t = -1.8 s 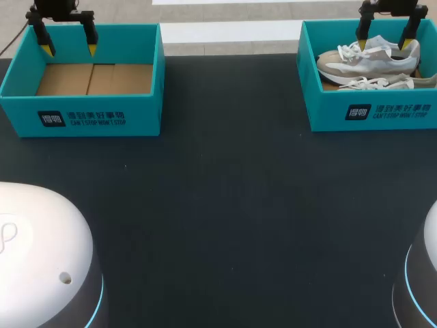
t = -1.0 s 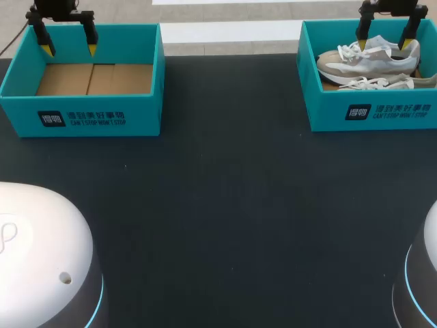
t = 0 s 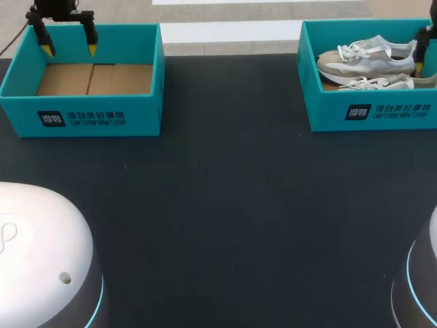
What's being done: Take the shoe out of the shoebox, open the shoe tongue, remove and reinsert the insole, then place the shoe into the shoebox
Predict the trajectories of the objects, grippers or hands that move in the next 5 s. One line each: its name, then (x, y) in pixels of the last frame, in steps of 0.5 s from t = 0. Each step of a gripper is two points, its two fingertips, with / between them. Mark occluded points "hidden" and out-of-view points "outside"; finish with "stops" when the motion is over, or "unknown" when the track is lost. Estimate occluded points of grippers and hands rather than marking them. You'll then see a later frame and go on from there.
white and beige sneaker: (388, 93) (388, 93) (388, 93) (387, 93) (388, 85) (389, 69) (387, 50) (362, 51) (335, 75) (309, 93) (282, 108)
robot's right gripper: (420, 73)/outside (436, 76)/outside (434, 84)/outside (431, 92)/outside (436, 90)/outside outside outside (427, 41)/(431, 40) (397, 66)/(401, 66) (398, 68)/(402, 67) (360, 91)/(364, 91)

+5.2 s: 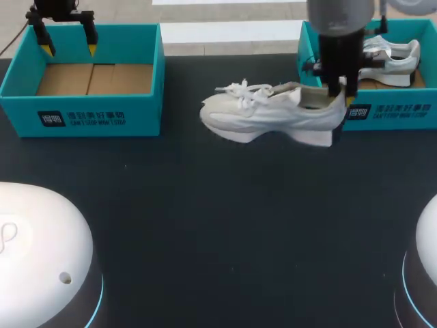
white and beige sneaker: (272, 114) (241, 159) (239, 171) (230, 189) (224, 200) stops
black insole: (279, 119) (248, 163) (245, 174) (237, 190) (231, 200) stops
robot's right gripper: (342, 106)/(346, 106) (310, 160)/(314, 160) (310, 164)/(313, 164) (295, 178)/(299, 177) (287, 189)/(290, 189) (287, 191)/(291, 191) (274, 187)/(298, 186) (258, 178)/(295, 166) (259, 183)/(286, 161) (274, 202)/(284, 170) (282, 187)/(290, 156)

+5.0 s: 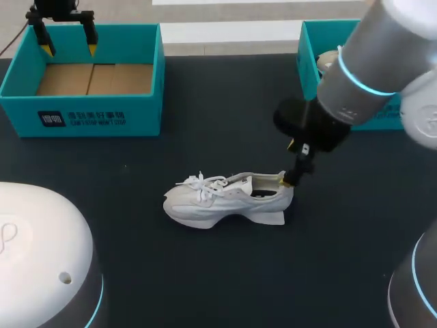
robot's right gripper: (282, 187)/(290, 156) (316, 193)/(317, 160) (327, 205)/(326, 171) (328, 211)/(326, 176) (321, 208)/(318, 176) (316, 213)/(315, 182) (316, 214)/(316, 183) (316, 213)/(316, 182) (300, 214)/(301, 183) (282, 217)/(283, 186) (267, 218)/(268, 187)

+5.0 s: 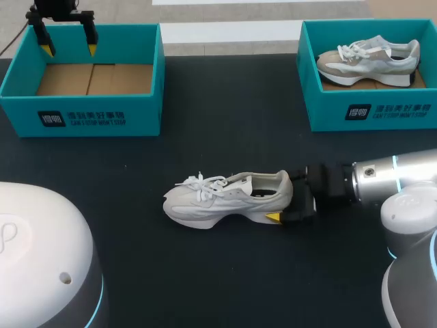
robot's left gripper: (56, 57)/(91, 56) (56, 57)/(91, 56) (60, 58)/(95, 56) (79, 93)/(118, 91) (111, 123)/(151, 123) (112, 124)/(152, 124) (154, 159)/(194, 156) (187, 179)/(227, 179) (213, 181)/(252, 181) (222, 183)/(259, 185) (214, 190)/(249, 193)
robot's right gripper: (267, 218)/(268, 187) (259, 218)/(260, 190) stops

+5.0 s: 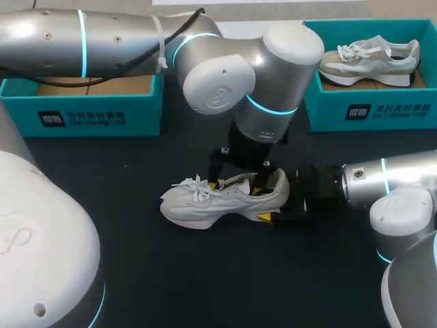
robot's left gripper: (214, 190)/(249, 193) (200, 184)/(235, 187) (207, 179)/(215, 180) (181, 188)/(183, 188) (155, 199)/(167, 198) (145, 203)/(165, 202) (143, 189)/(181, 187) (158, 157)/(197, 164) (179, 145)/(199, 160) (205, 152)/(205, 153) (207, 154)/(207, 154)

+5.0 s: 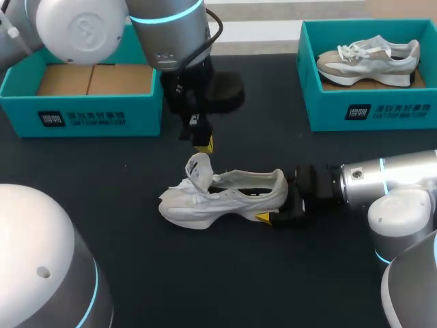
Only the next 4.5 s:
robot's left gripper: (207, 154)/(207, 154) (212, 157)/(212, 157) (229, 178)/(229, 178) (242, 187)/(242, 188) (248, 188)/(248, 189) (246, 199)/(246, 200) (245, 202)/(242, 210) (247, 201)/(243, 214) (244, 204)/(244, 205) (239, 197)/(239, 198)

